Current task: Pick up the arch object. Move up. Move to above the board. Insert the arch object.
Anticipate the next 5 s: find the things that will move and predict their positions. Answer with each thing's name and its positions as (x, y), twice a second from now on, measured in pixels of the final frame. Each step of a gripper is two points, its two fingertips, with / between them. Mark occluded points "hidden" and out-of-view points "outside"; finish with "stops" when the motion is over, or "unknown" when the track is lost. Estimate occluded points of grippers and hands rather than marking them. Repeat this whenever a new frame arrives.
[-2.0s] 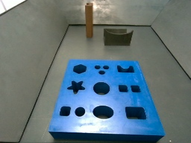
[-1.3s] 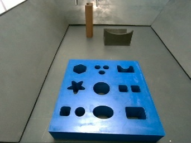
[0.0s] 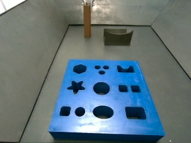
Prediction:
brown arch-shaped peg: (87, 21) (90, 18) (89, 9) (89, 5) (89, 1) hidden (84, 2) (84, 7) (88, 11) (95, 13) (104, 16)
gripper: (93, 12)/(86, 12) (96, 9)/(88, 9) outside outside outside outside outside outside outside outside outside

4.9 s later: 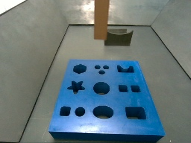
brown arch-shaped peg: (101, 16) (112, 20) (122, 25) (127, 27) (126, 27) (129, 28) (133, 29) (138, 31) (137, 36) (136, 40) (134, 45)
gripper: outside outside (138, 3)/(120, 2) (146, 6)/(128, 5) (143, 9)/(127, 6) (139, 11)/(127, 8) (138, 13)/(131, 10) (147, 17)/(141, 14) (148, 25)/(143, 21) (143, 29)/(139, 25) (141, 34)/(137, 29)

